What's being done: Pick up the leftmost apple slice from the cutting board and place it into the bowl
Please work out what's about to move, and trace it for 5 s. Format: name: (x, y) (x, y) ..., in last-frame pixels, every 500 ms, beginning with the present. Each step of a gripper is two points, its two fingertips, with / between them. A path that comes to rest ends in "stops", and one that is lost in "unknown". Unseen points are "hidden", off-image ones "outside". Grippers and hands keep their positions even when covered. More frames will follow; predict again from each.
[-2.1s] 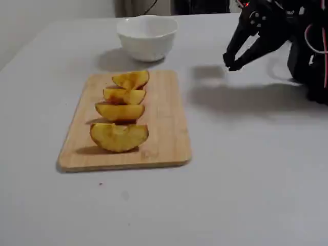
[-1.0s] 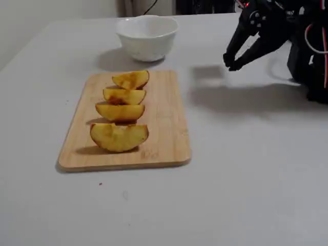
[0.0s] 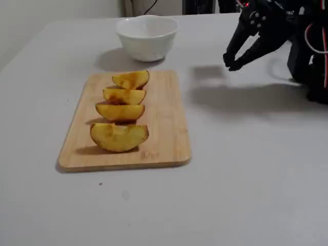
apple slice: (119, 137) (119, 137) (119, 137) (119, 137) (119, 137) (119, 137) (120, 133) (122, 92) (123, 40) (124, 9) (131, 39)
black robot gripper: (230, 70)/(227, 66) (231, 78)/(227, 74) (219, 71)/(218, 68) (173, 84)/(173, 81) (132, 109)/(141, 102) (117, 134)/(139, 123) (117, 141)/(133, 130) (117, 98)/(139, 91) (120, 45)/(139, 41) (126, 18)/(134, 17) (125, 39)/(140, 42)

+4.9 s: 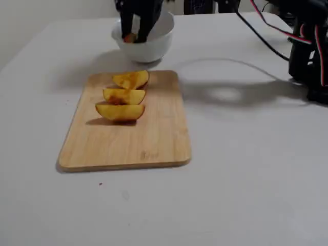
black robot gripper: (126, 40)/(139, 43) (120, 33)/(142, 39) outside outside (238, 22)/(235, 18) (243, 47)/(239, 44) (240, 75)/(237, 71) (238, 76)/(234, 72) stops

